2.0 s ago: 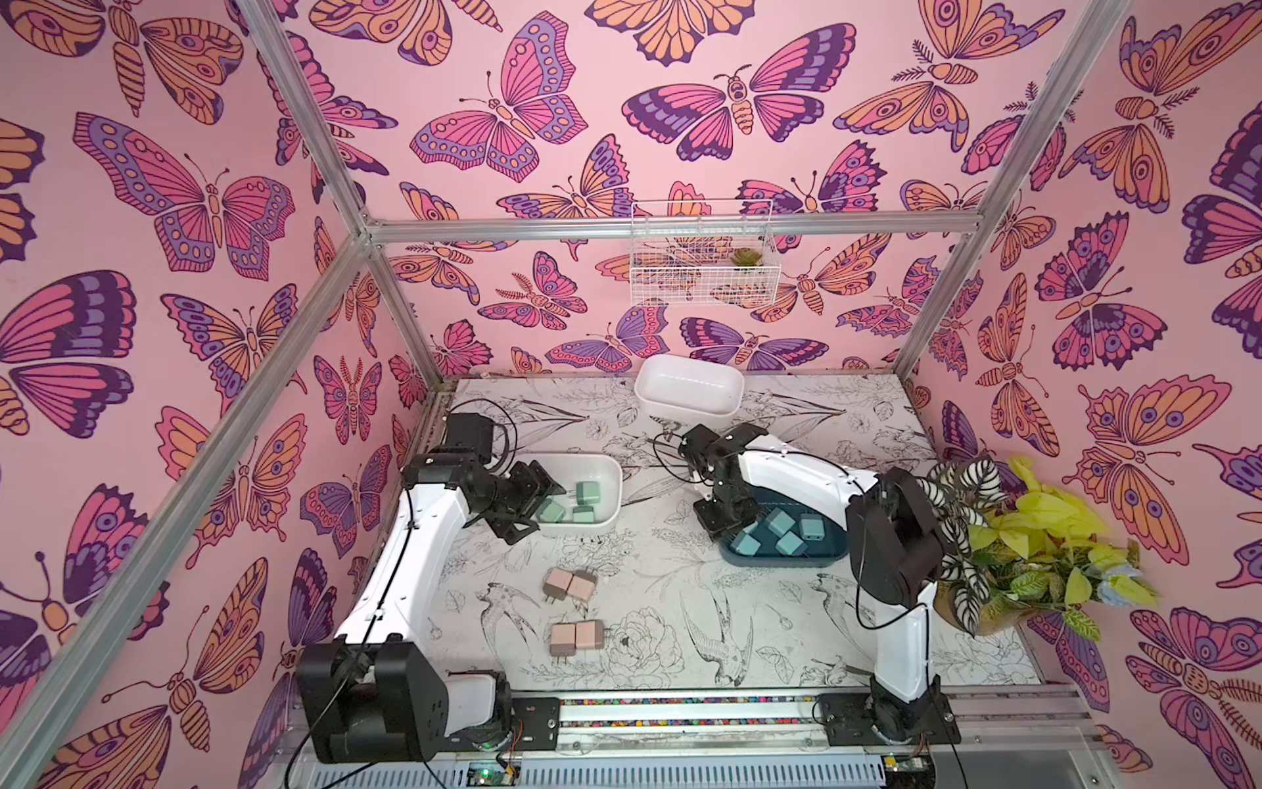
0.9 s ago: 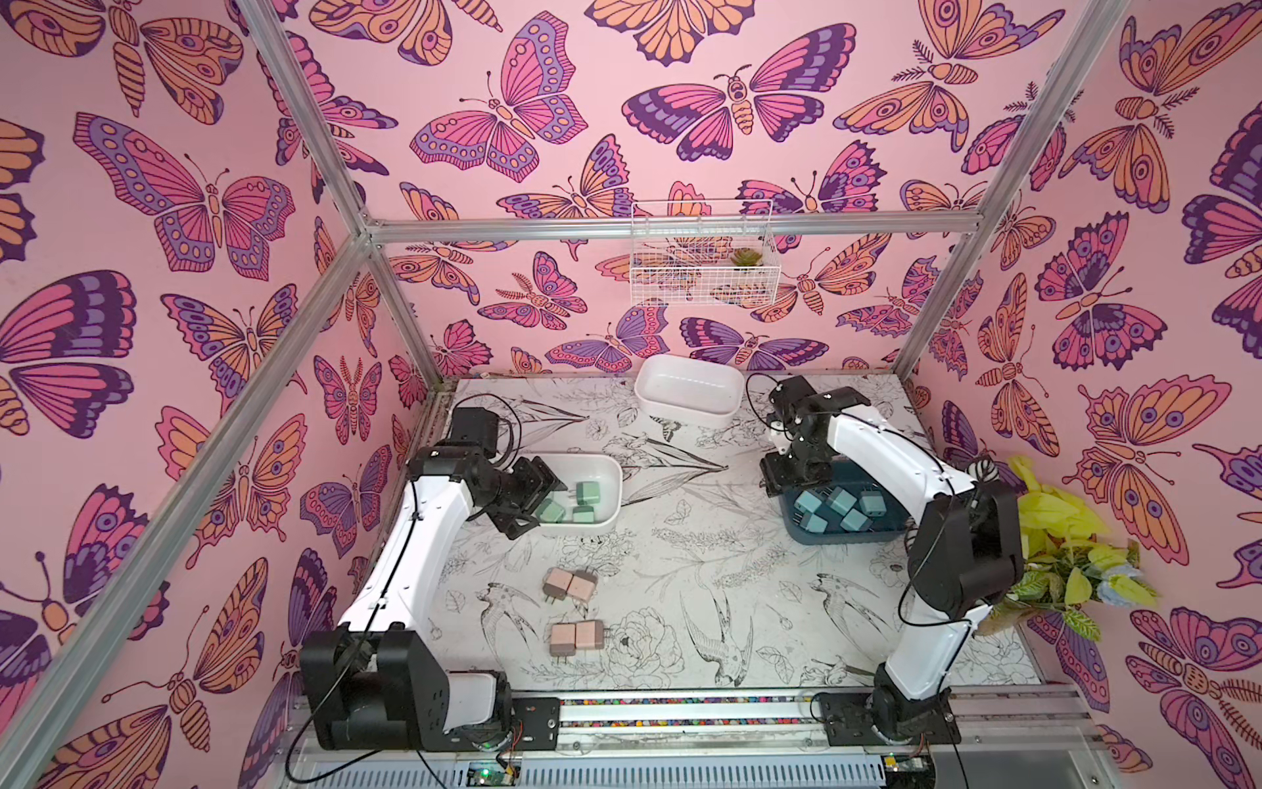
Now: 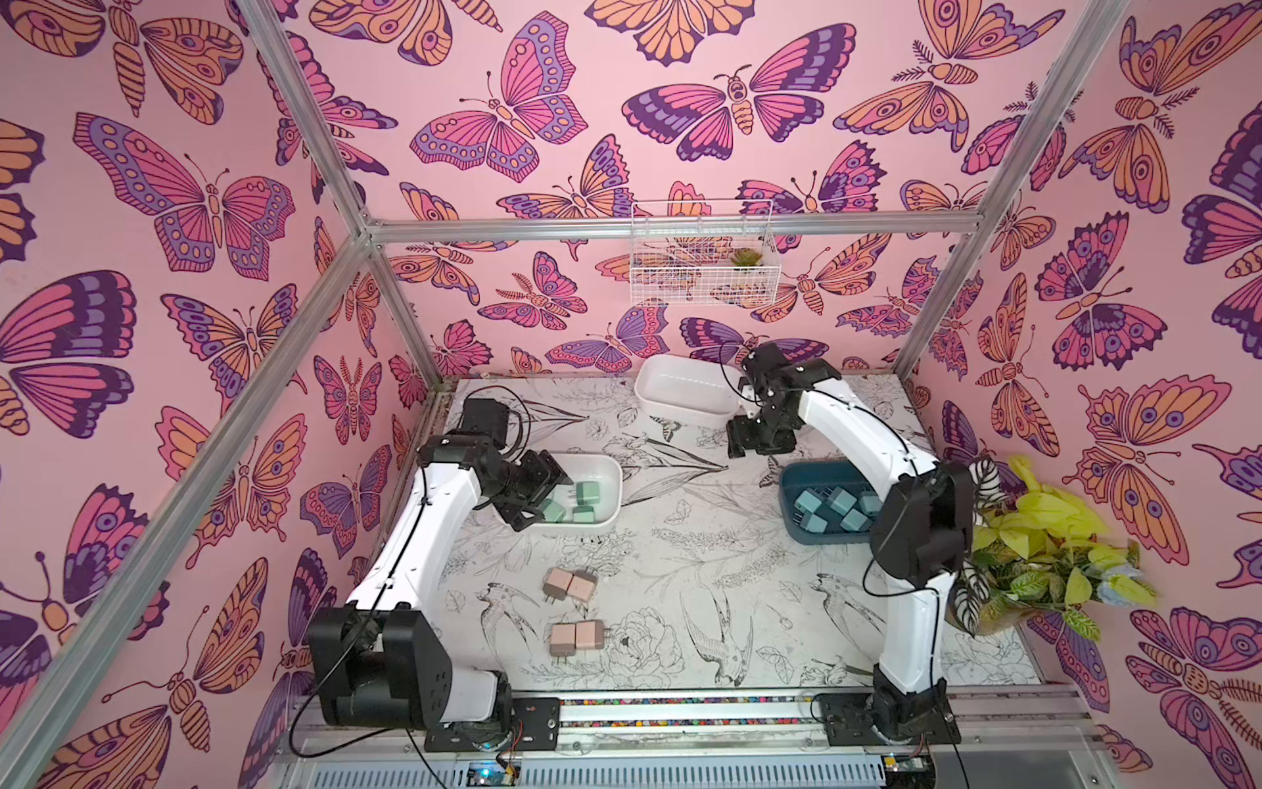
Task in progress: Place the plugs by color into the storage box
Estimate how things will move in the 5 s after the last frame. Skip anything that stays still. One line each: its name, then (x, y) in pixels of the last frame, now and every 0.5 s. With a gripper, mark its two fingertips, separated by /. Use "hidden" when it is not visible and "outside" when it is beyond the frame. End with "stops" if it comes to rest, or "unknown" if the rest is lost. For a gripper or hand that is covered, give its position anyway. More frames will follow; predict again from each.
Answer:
white storage bin: (688, 389) (688, 389) (688, 389) (688, 400) (691, 436) (694, 477) (690, 508) (688, 519) stops
robot's left gripper: (545, 514)/(573, 482) (566, 508)/(595, 477) (564, 504)/(594, 475) (565, 507)/(596, 478) (569, 508)/(600, 480) (572, 510)/(603, 482) (570, 519)/(603, 492) (573, 525)/(606, 498) (575, 531)/(607, 503) (575, 537)/(607, 508) (535, 573)/(570, 543)
robot's right gripper: (729, 455)/(761, 453) (734, 411)/(760, 424) (724, 400)/(742, 417) (721, 422)/(731, 430) (737, 466)/(746, 472) (741, 501)/(751, 505) (736, 532)/(751, 537) (740, 536)/(762, 543) (738, 542)/(760, 545) (673, 565)/(700, 555) (638, 578)/(665, 562)

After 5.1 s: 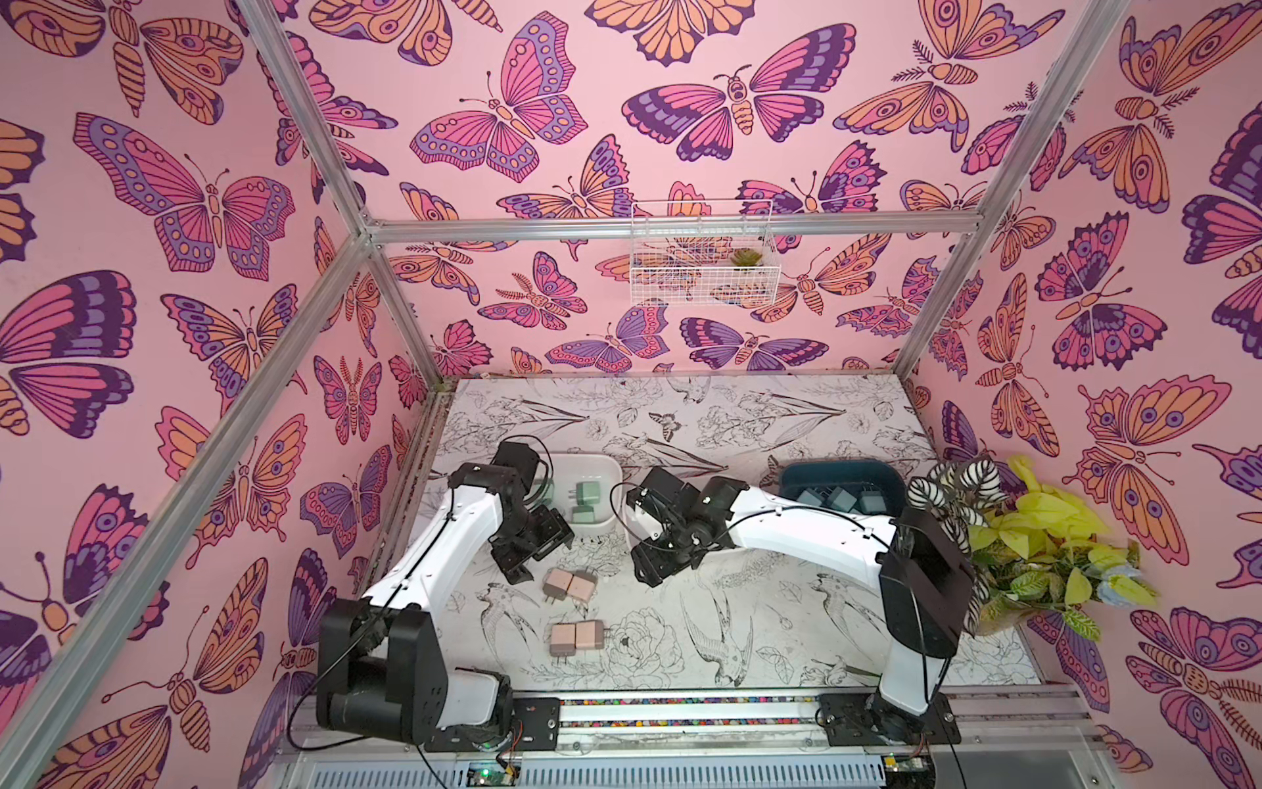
robot's left gripper: (534, 576)/(569, 547) (531, 586)/(562, 568) (539, 578)/(566, 562) (551, 591)/(576, 572) (547, 580)/(574, 562) (532, 563)/(562, 552) (531, 540)/(561, 530) (525, 546)/(558, 532) (531, 578)/(567, 564) (538, 598)/(574, 584) (540, 600)/(575, 590)
robot's right gripper: (638, 577)/(665, 562) (625, 589)/(651, 572) (629, 594)/(656, 577) (630, 596)/(657, 580) (631, 597)/(658, 581) (635, 600)/(662, 583) stops

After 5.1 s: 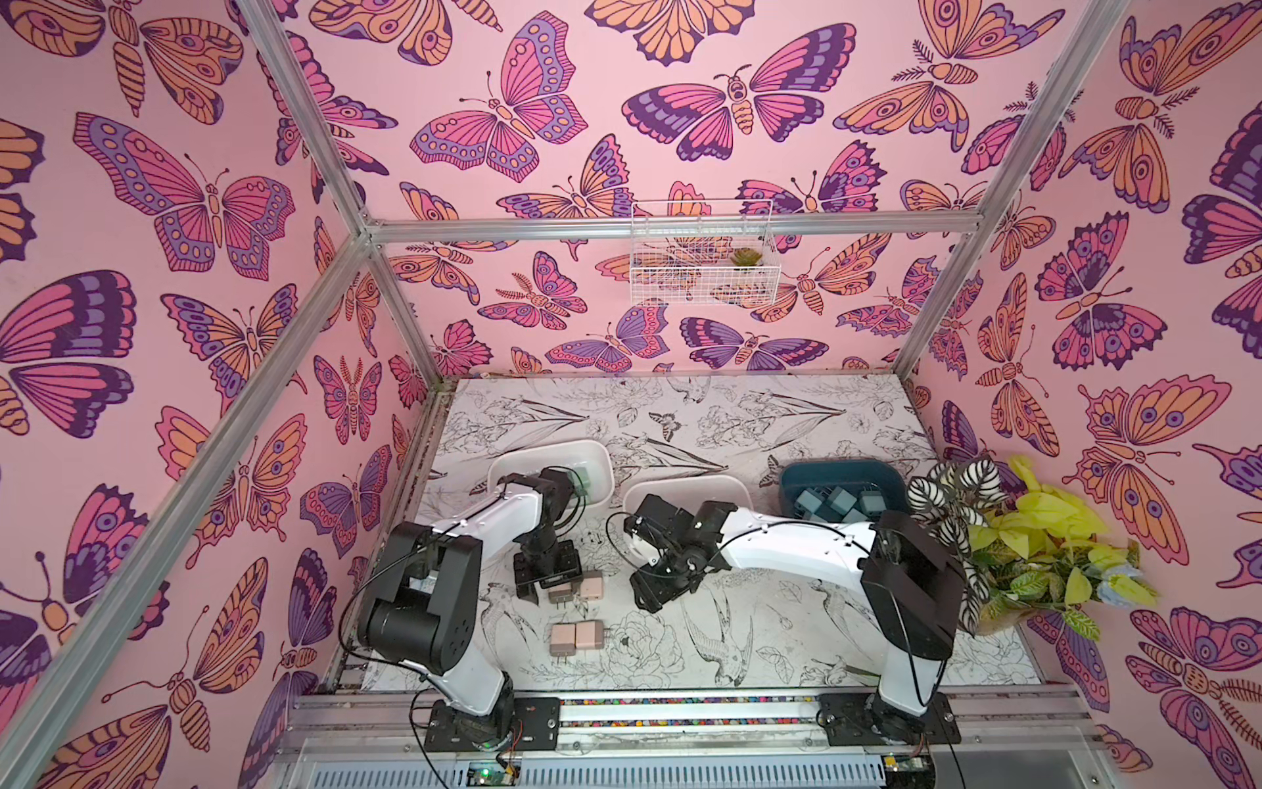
pink plug: (592, 586) (592, 586) (594, 586) (605, 580) (605, 578) hidden hidden (605, 582) hidden hidden (650, 573)
robot's left gripper: (540, 602)/(574, 592) (538, 598)/(579, 584) (538, 603)/(579, 595) (553, 587)/(593, 581) (538, 560)/(581, 552) (515, 553)/(557, 536) (513, 561)/(552, 538) (510, 568)/(548, 543) (512, 572)/(550, 546) (519, 565)/(555, 538) (529, 547)/(563, 521)
robot's right gripper: (638, 605)/(665, 588) (639, 606)/(665, 589) (638, 598)/(666, 582) (638, 590)/(666, 575) (630, 568)/(660, 555) (606, 584)/(644, 572) (586, 580)/(627, 567) (586, 586)/(623, 574) (598, 584)/(620, 576) (620, 577)/(642, 566) (679, 498)/(702, 491)

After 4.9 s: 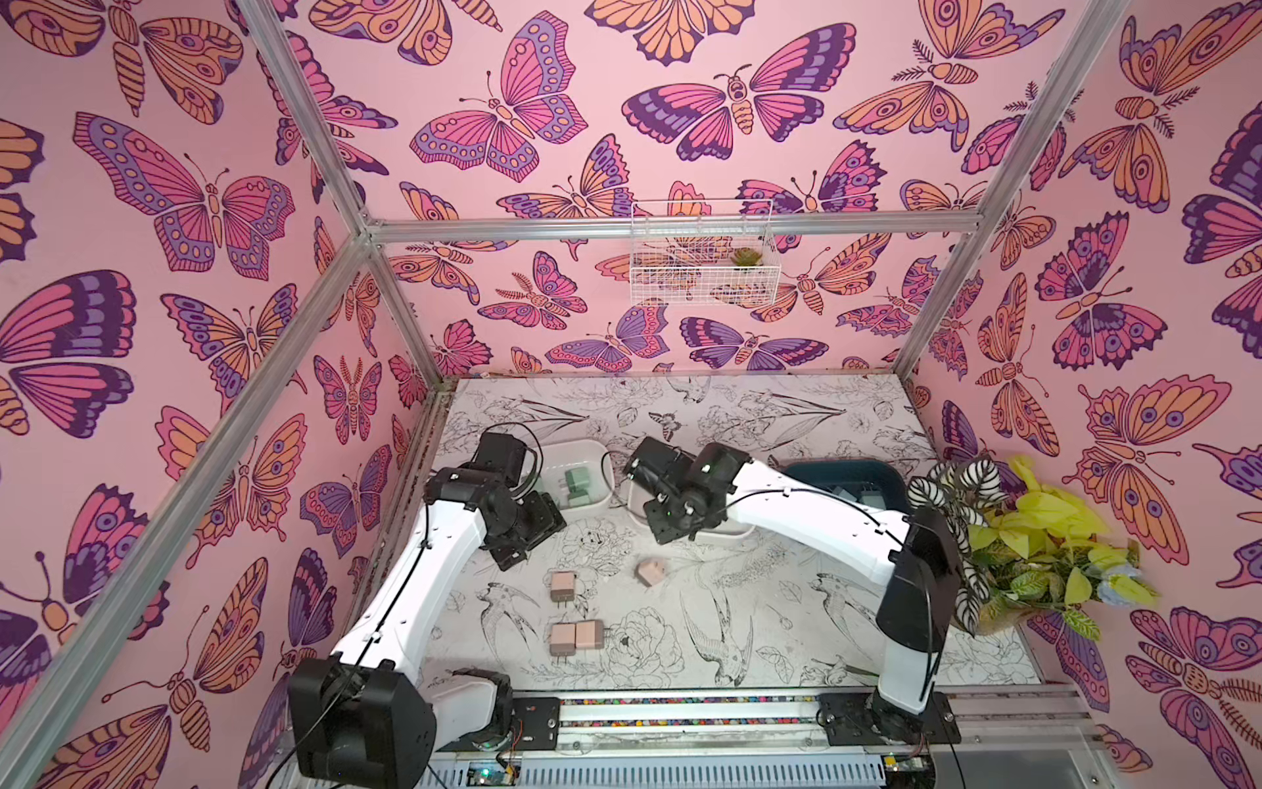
pink plug: (651, 572) (649, 576) hidden hidden hidden hidden hidden hidden (663, 503) stops
robot's left gripper: (527, 554)/(562, 528) (527, 541)/(561, 516) (527, 538)/(561, 513) (526, 545)/(560, 519) (526, 545)/(561, 519) (528, 544)/(562, 519) (528, 544)/(562, 519) (516, 533)/(548, 505) (494, 525)/(523, 492) (494, 539)/(519, 501) (497, 541)/(521, 503)
robot's right gripper: (659, 528)/(683, 519) (649, 548)/(681, 533) (632, 595)/(663, 572) (640, 591)/(652, 582) (635, 568)/(647, 559) (658, 477)/(670, 473) (660, 514)/(673, 509) (644, 503)/(677, 488) (573, 599)/(602, 569) (548, 594)/(577, 568) (543, 584)/(575, 563)

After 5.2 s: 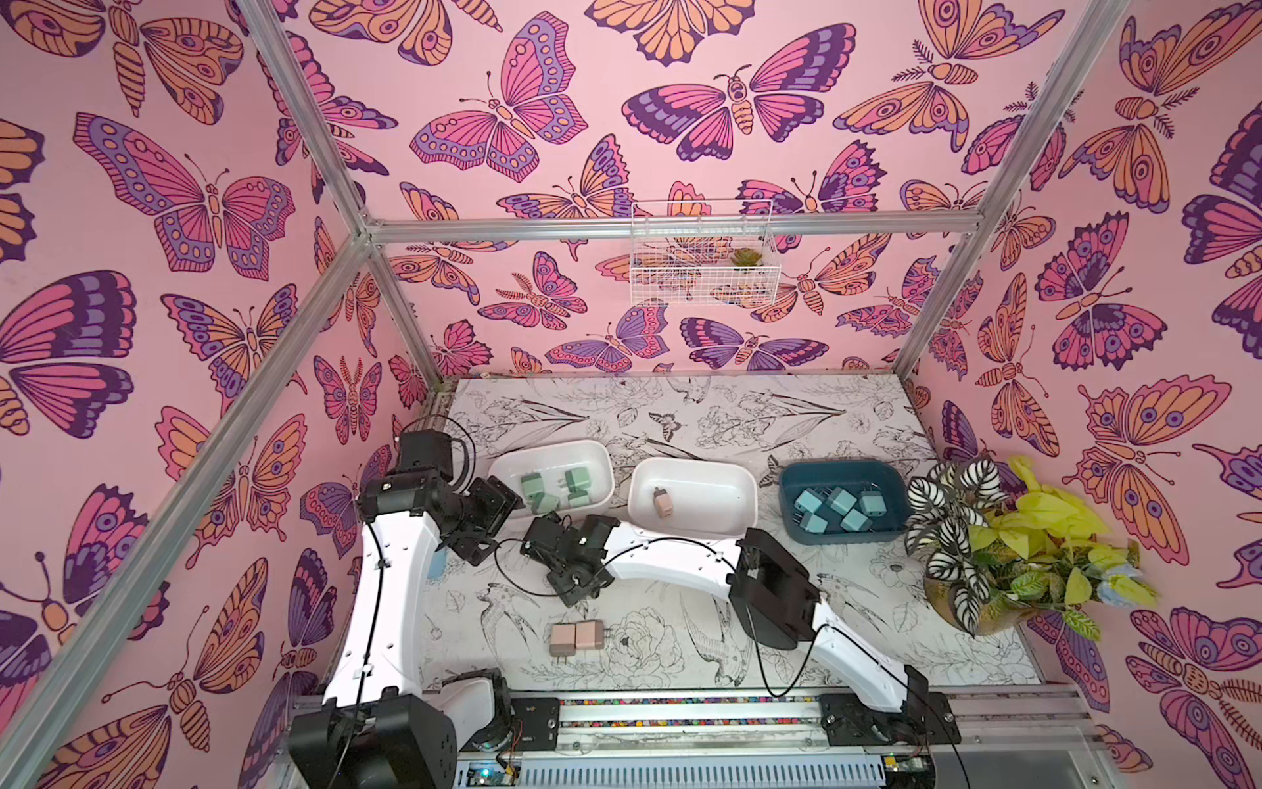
robot's right gripper: (568, 588)/(599, 564) (587, 594)/(613, 568) (590, 595)/(605, 578) (596, 582)/(611, 565) (648, 503)/(666, 492) (699, 491)/(718, 484) (687, 510)/(711, 502) (669, 503)/(704, 488) (600, 631)/(624, 594) (584, 654)/(602, 615) (590, 635)/(601, 611)

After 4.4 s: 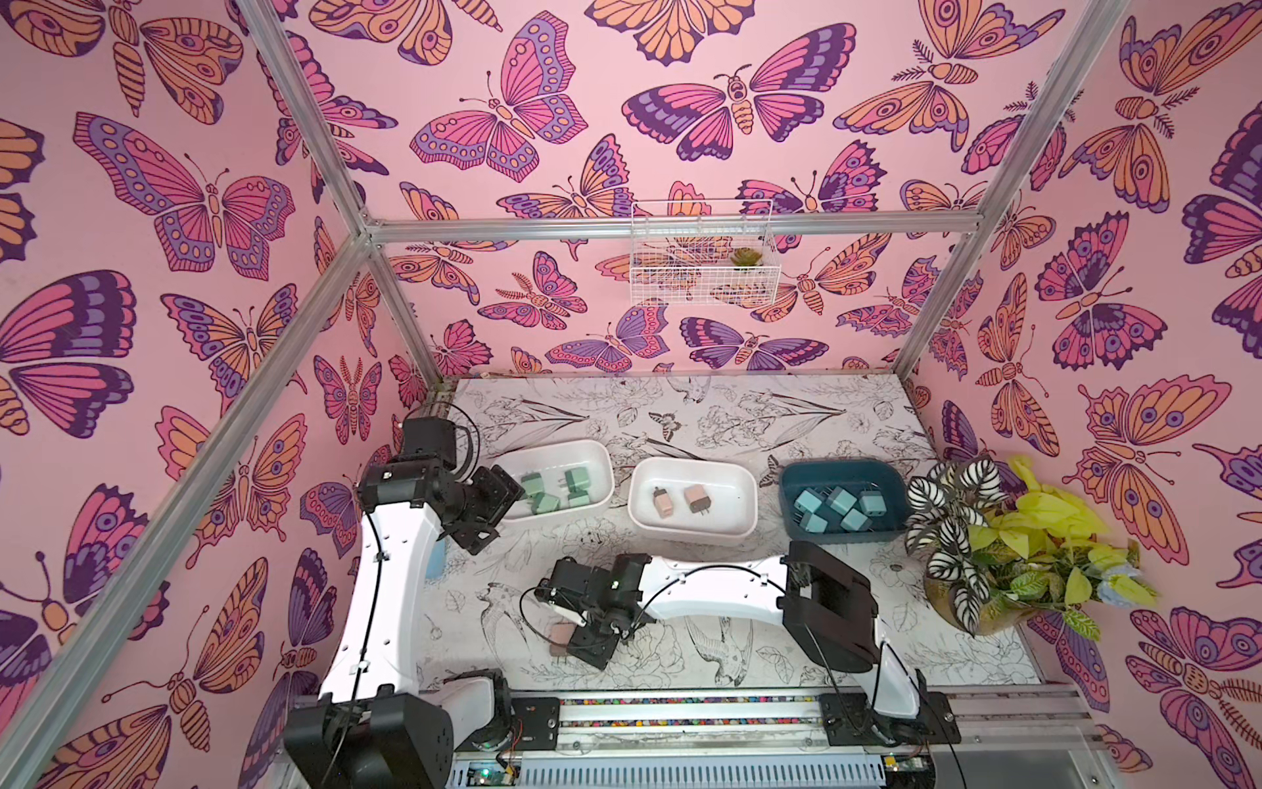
robot's right gripper: (583, 656)/(602, 615) (588, 640)/(599, 616) (629, 584)/(643, 564) (675, 505)/(697, 487) (626, 585)/(651, 554) (631, 593)/(653, 567) (632, 593)/(647, 575) (632, 579)/(646, 560) (651, 514)/(667, 498) (724, 492)/(741, 482) (721, 502)/(738, 492)

